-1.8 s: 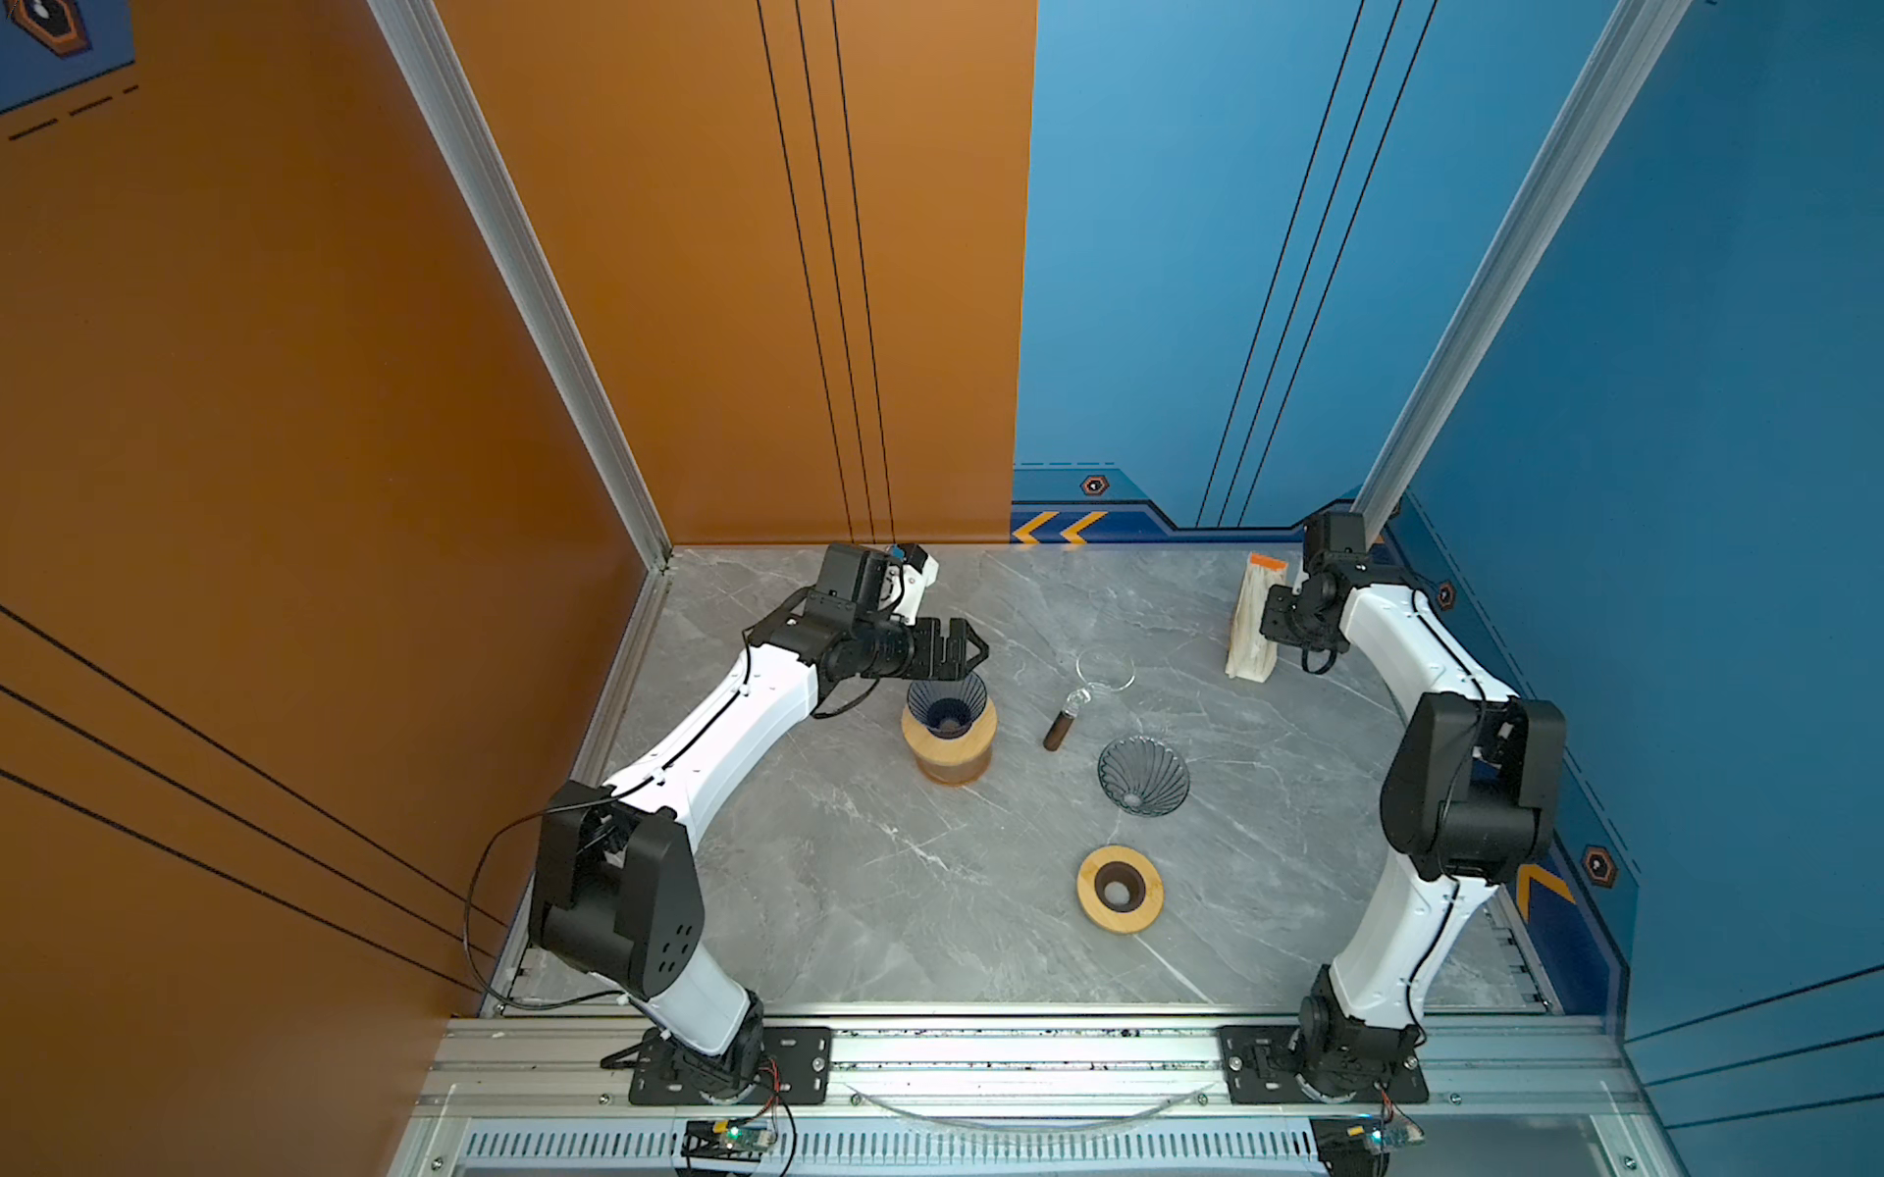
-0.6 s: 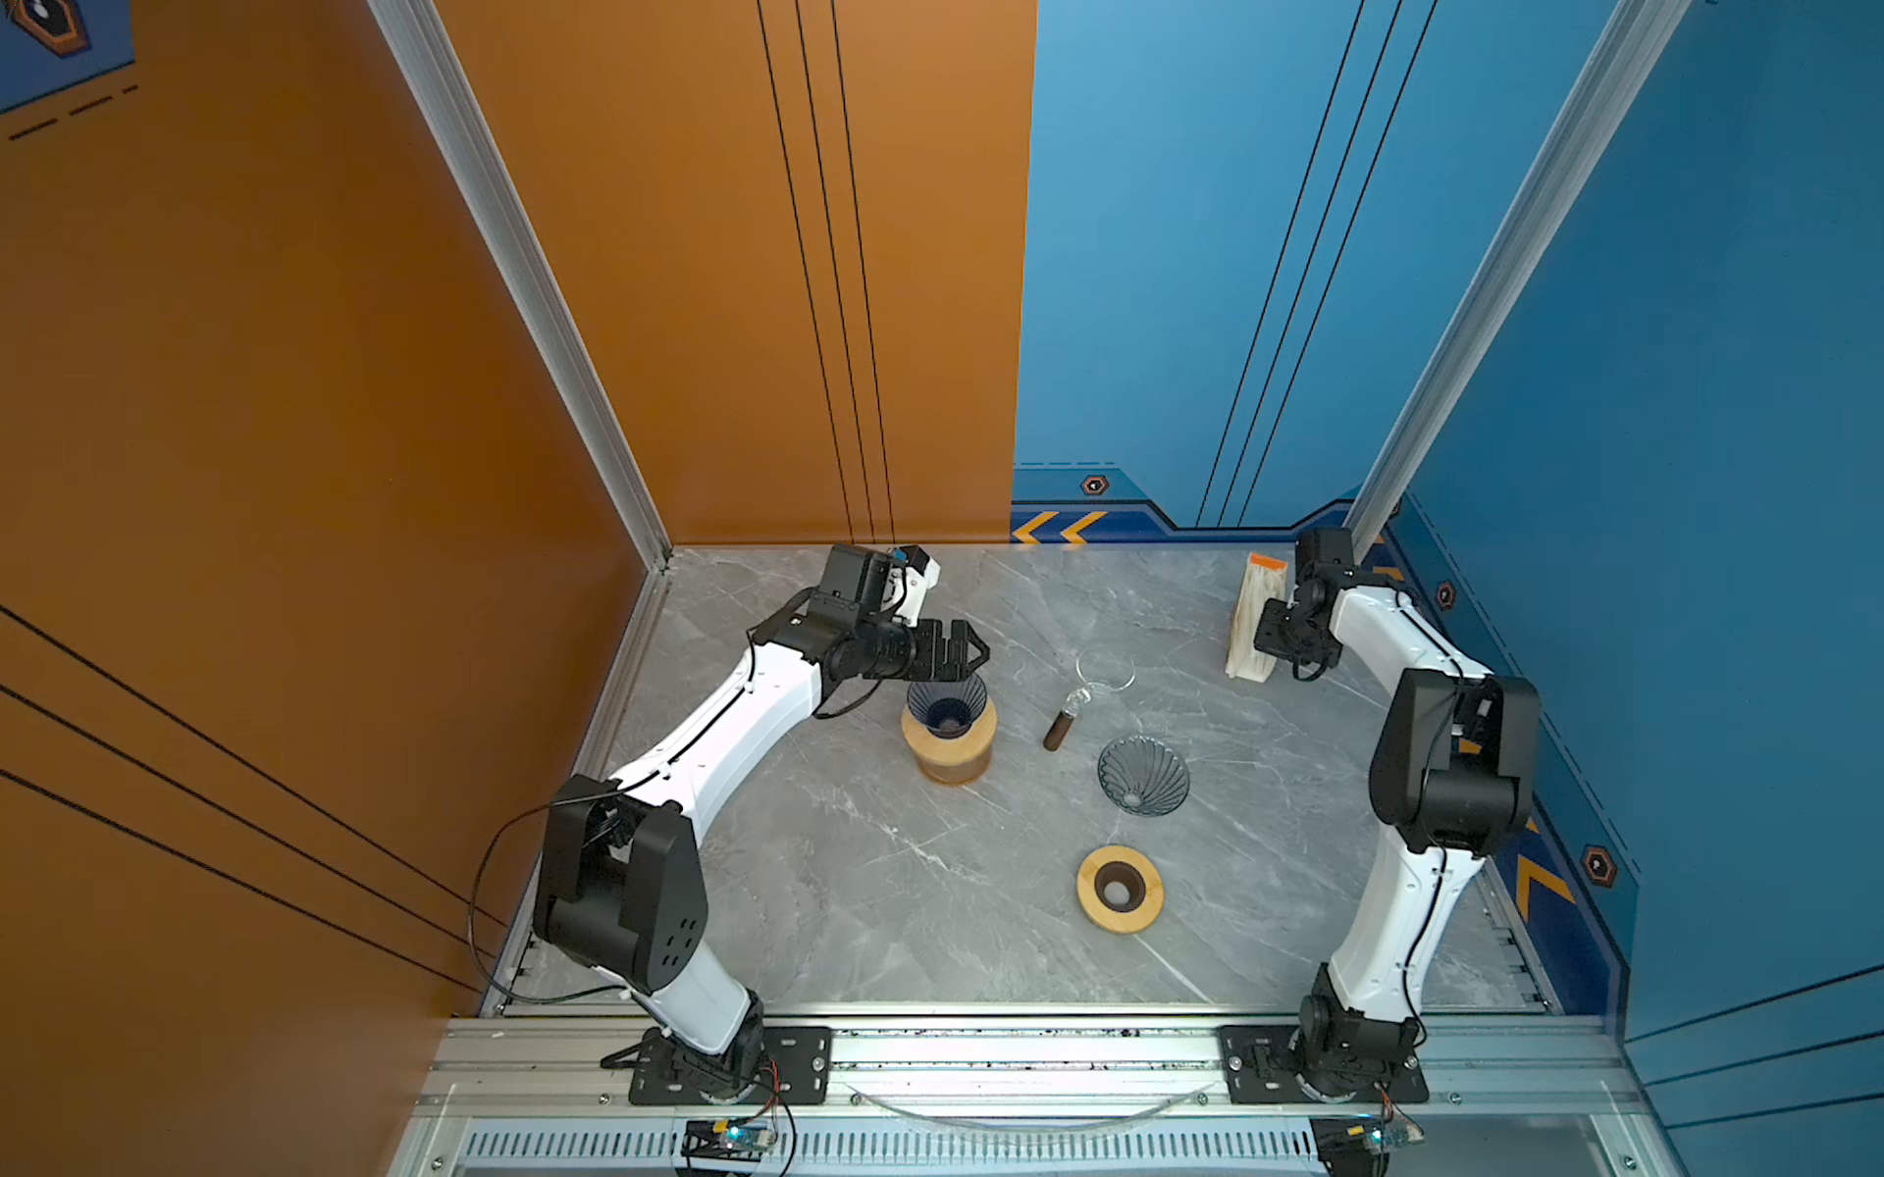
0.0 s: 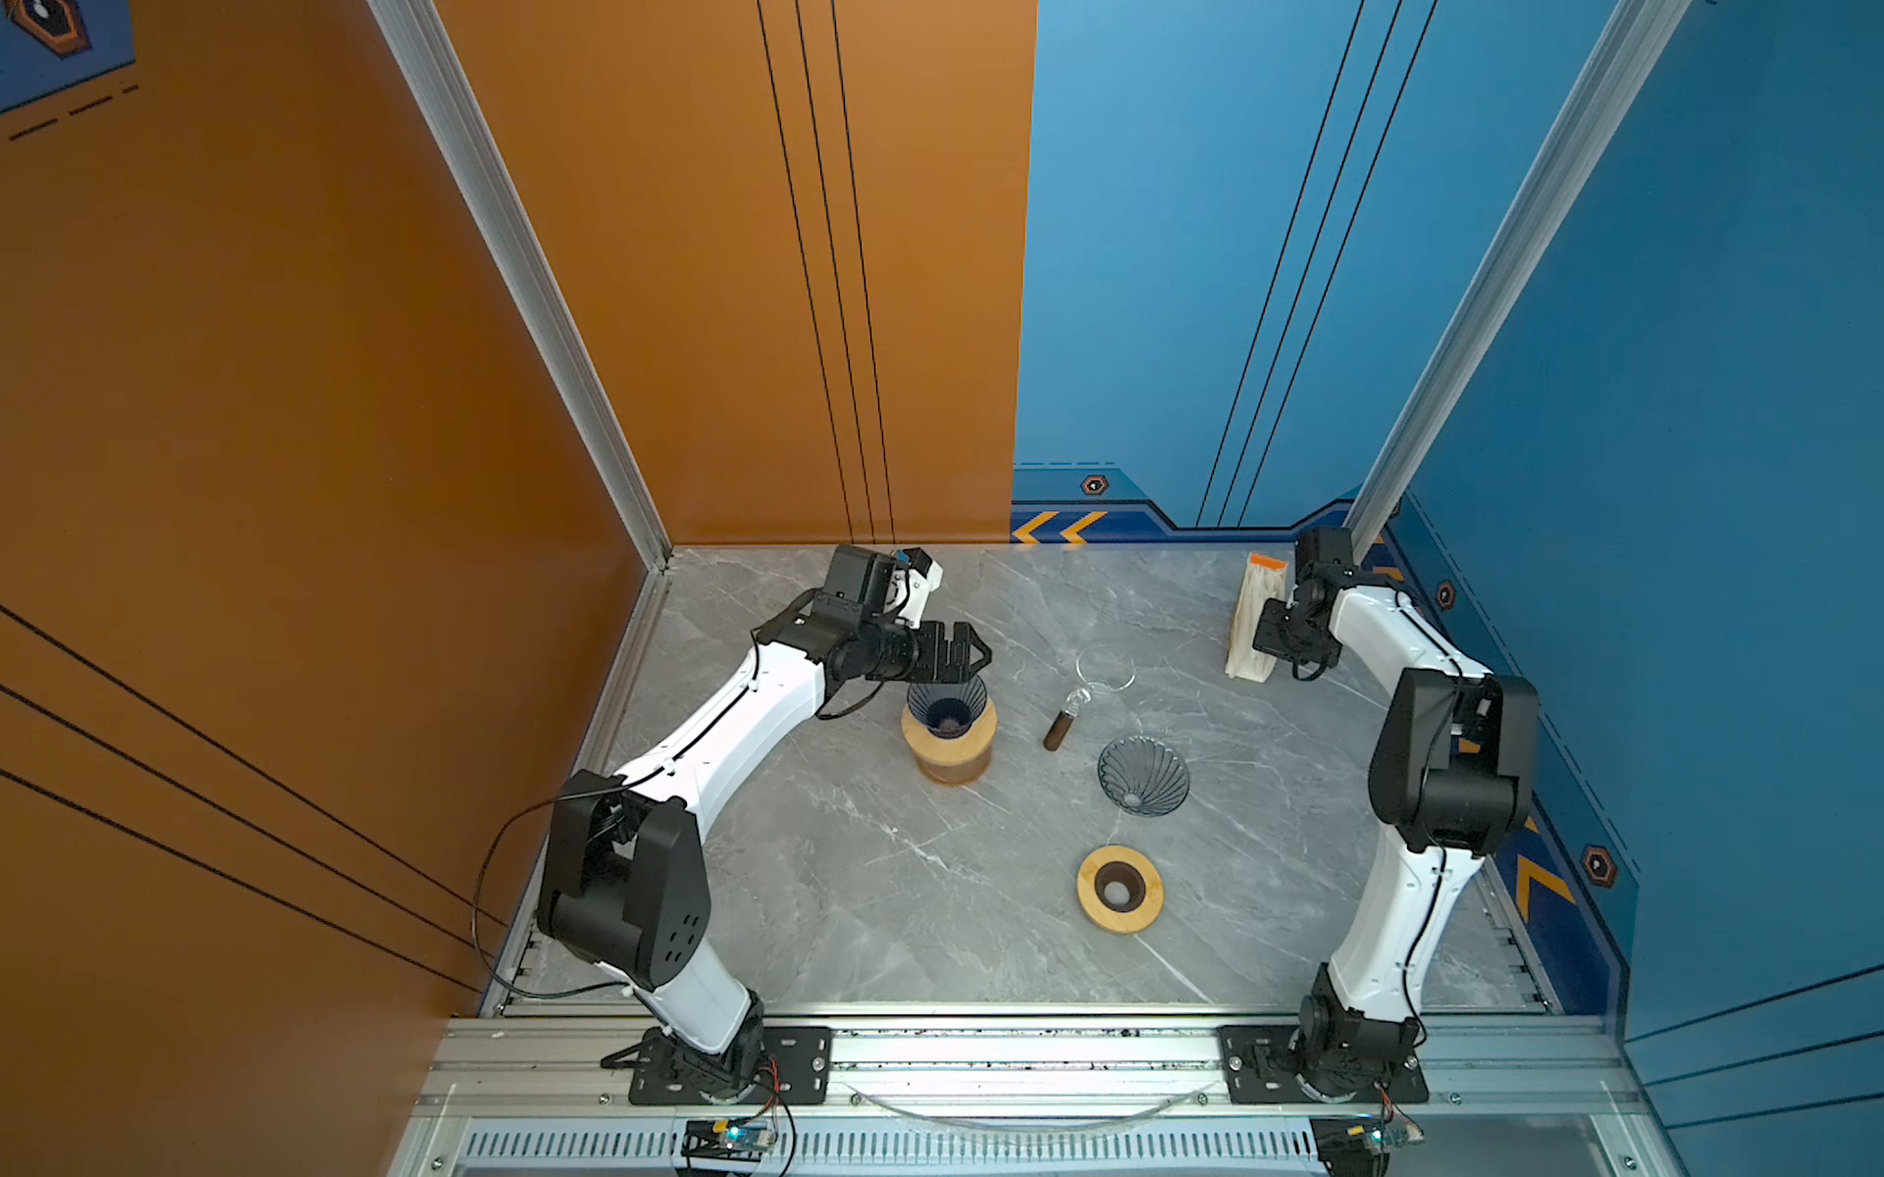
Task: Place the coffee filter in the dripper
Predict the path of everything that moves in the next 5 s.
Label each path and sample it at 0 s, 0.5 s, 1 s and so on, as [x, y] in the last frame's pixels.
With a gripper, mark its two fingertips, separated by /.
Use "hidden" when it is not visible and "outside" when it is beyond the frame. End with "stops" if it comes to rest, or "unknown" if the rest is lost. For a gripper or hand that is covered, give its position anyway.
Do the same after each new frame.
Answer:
robot's right gripper: [1280, 648]/[1282, 648] [1273, 646]/[1274, 646] [1280, 602]/[1291, 606] [1275, 601]/[1285, 604] [1265, 643]/[1279, 648] [1259, 644]/[1273, 649] [1252, 656]/[1267, 661] stops

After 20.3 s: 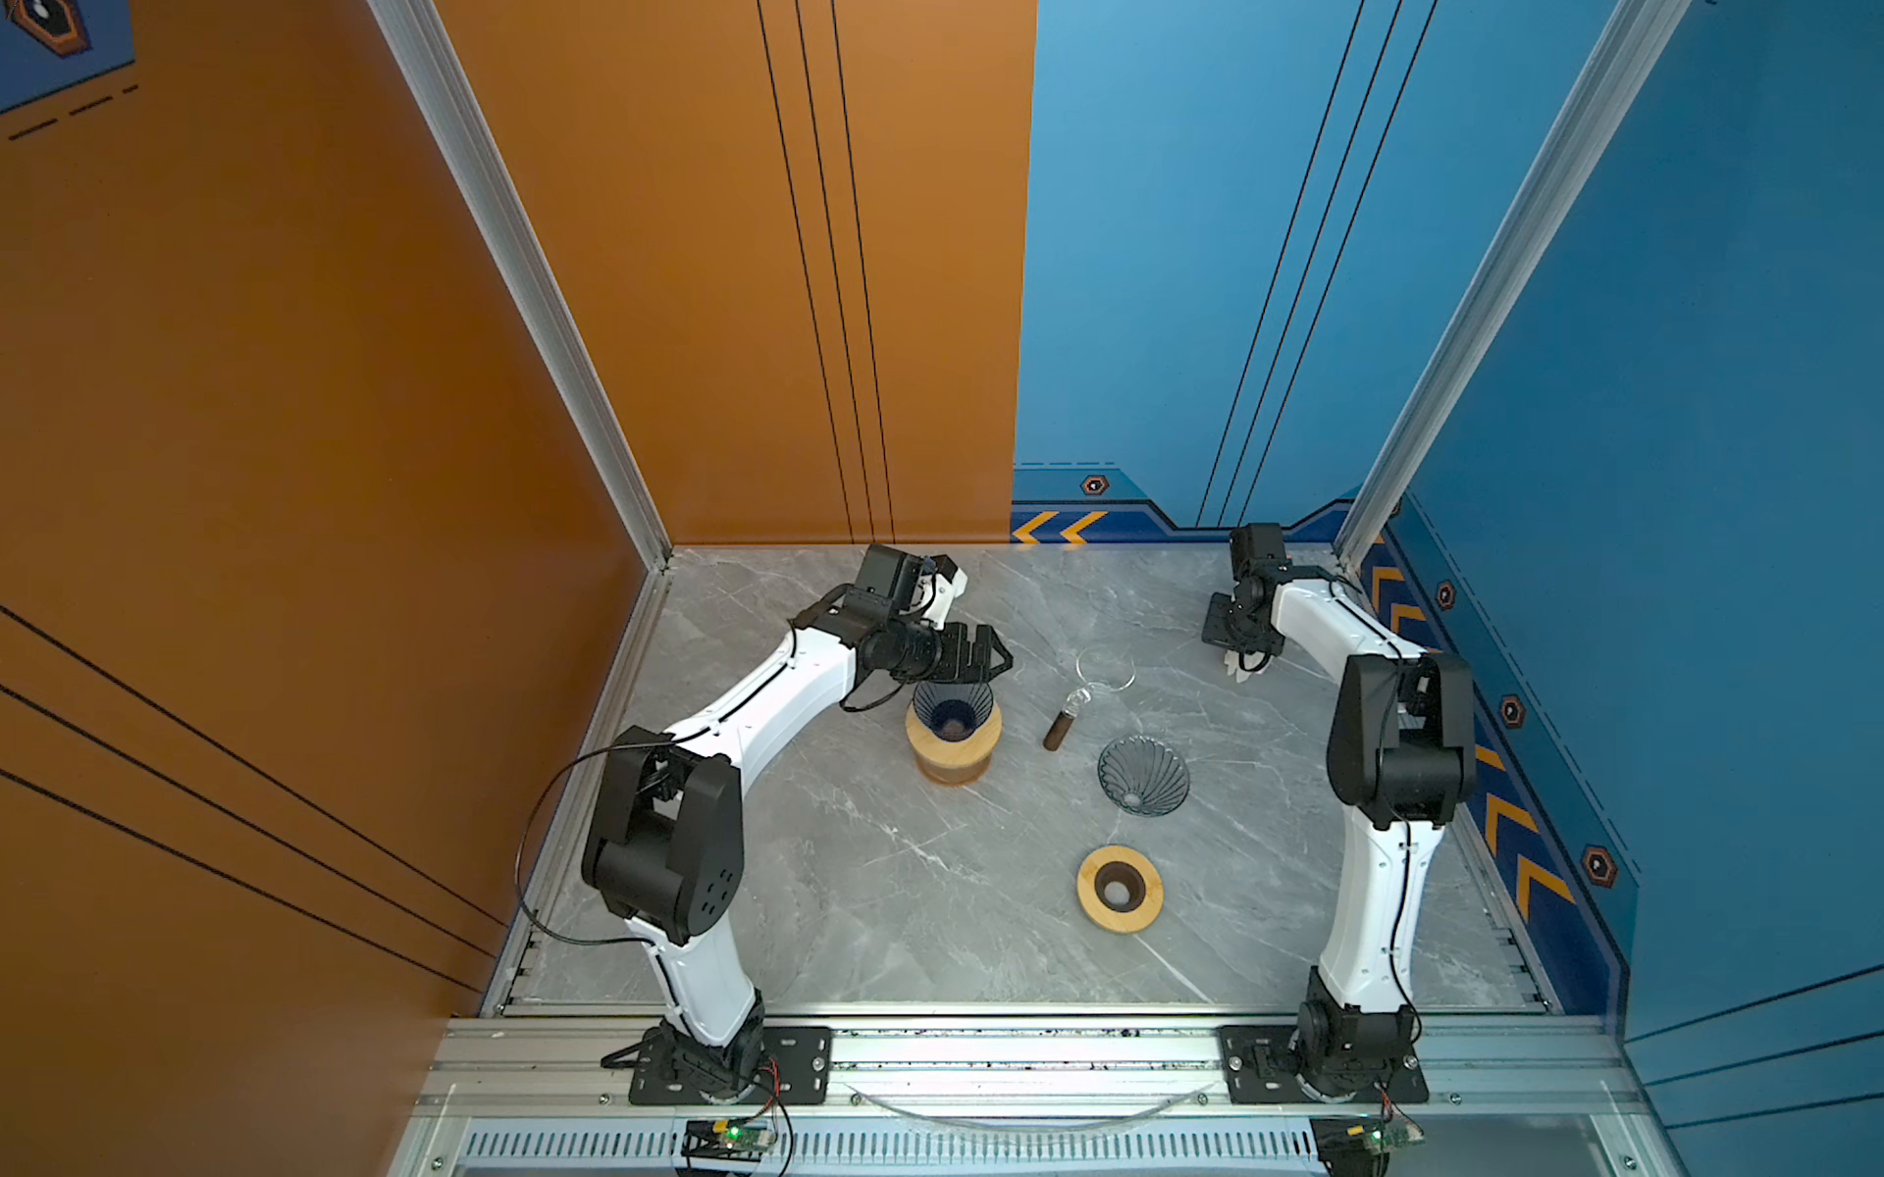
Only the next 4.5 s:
white paper coffee filter: [1242, 630] [1242, 630] [1242, 634] [1240, 636] [1219, 635] [1155, 629] [1070, 616] hidden hidden hidden
robot's left gripper: [955, 664]/[1012, 663] [955, 664]/[1012, 663] [955, 664]/[1012, 663] [955, 664]/[1012, 662] [956, 641]/[1013, 643] [934, 640]/[996, 645] [890, 657]/[954, 658] [852, 682]/[917, 677] [840, 689]/[905, 682] [828, 695]/[893, 686]
robot's right gripper: [1231, 638]/[1233, 639] [1234, 638]/[1236, 638] [1240, 647]/[1242, 647] [1241, 637]/[1242, 637] [1221, 636]/[1222, 636] [1158, 629]/[1160, 629] [1066, 607]/[1068, 607] [979, 649]/[981, 648] [957, 664]/[959, 663] [948, 681]/[950, 679]

